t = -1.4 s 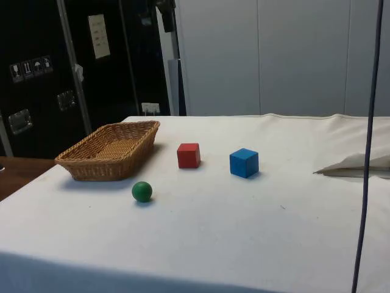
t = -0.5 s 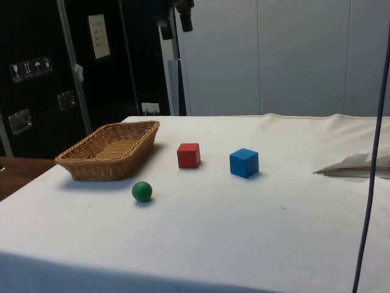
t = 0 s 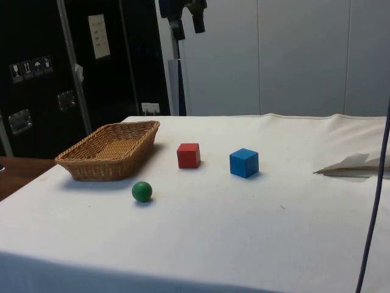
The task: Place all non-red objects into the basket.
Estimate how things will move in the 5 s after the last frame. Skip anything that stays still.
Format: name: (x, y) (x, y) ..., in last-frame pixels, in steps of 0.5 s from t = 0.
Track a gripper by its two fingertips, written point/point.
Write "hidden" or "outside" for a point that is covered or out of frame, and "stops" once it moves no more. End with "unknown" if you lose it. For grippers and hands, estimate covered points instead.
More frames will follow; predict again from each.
black robot gripper: (179, 38)/(200, 31) (193, 46)/(213, 38) (206, 53)/(225, 46) (217, 63)/(236, 54) (225, 78)/(244, 67) (234, 95)/(253, 85) (236, 110)/(257, 100) (236, 124)/(258, 114) (238, 139)/(259, 127) (237, 153)/(259, 140) (234, 158)/(256, 144)

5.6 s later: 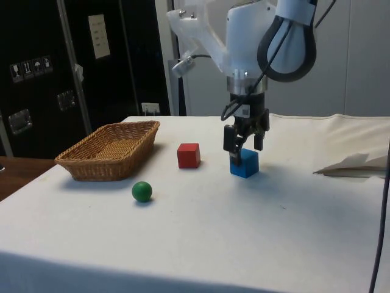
blue cube: (244, 163) (244, 163) (244, 162) (238, 146) (229, 131) (213, 117) (196, 106) (173, 106) (154, 105) (136, 105) (120, 111)
black robot gripper: (235, 164)/(258, 149) (235, 170)/(254, 154) (237, 170)/(251, 157) (230, 154)/(246, 140) (220, 139)/(237, 124) (205, 125)/(221, 110) (188, 114)/(204, 99) (165, 114)/(182, 99) (146, 113)/(162, 98) (128, 113)/(144, 98) (112, 119)/(127, 105)

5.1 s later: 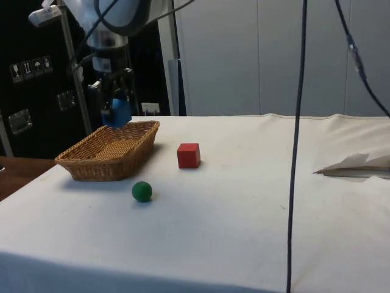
blue cube: (116, 113) (109, 132) (108, 147) (107, 156) stops
black robot gripper: (108, 120)/(124, 106) (101, 140)/(116, 125) (99, 152)/(118, 135) (97, 156)/(119, 139) (97, 147)/(120, 130) (101, 133)/(124, 118) (107, 125)/(131, 111) (113, 125)/(138, 110) (120, 145)/(142, 128) (123, 163)/(145, 145) (127, 182)/(148, 164)

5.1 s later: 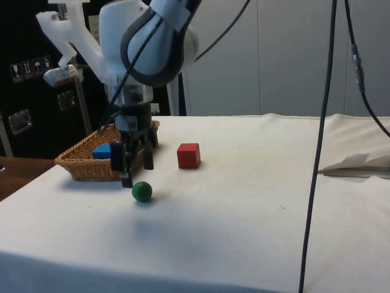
green ball: (142, 192) (142, 192) (142, 192) (142, 192) (139, 180) (136, 168) (133, 146) (129, 123) (127, 110) stops
black robot gripper: (127, 186)/(149, 168) (129, 192)/(149, 175) (131, 198)/(150, 182) (133, 204)/(151, 189) (133, 193)/(147, 178) (132, 181)/(143, 168) (127, 158)/(139, 145) (123, 135)/(136, 122) (120, 121)/(133, 109) stops

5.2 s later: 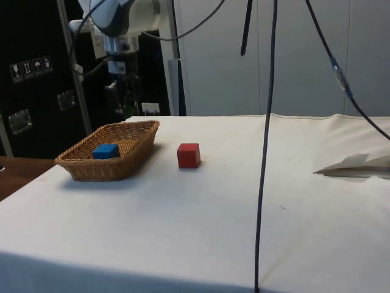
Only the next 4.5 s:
green ball: (127, 111) (130, 122) (133, 133) (135, 142) stops
black robot gripper: (121, 120)/(133, 110) (121, 129)/(135, 119) (122, 139)/(138, 127) (121, 144)/(139, 131) (117, 127)/(137, 116) (118, 111)/(139, 103) (122, 94)/(145, 90) (127, 77)/(150, 76) (129, 68)/(153, 69) (132, 63)/(154, 65)

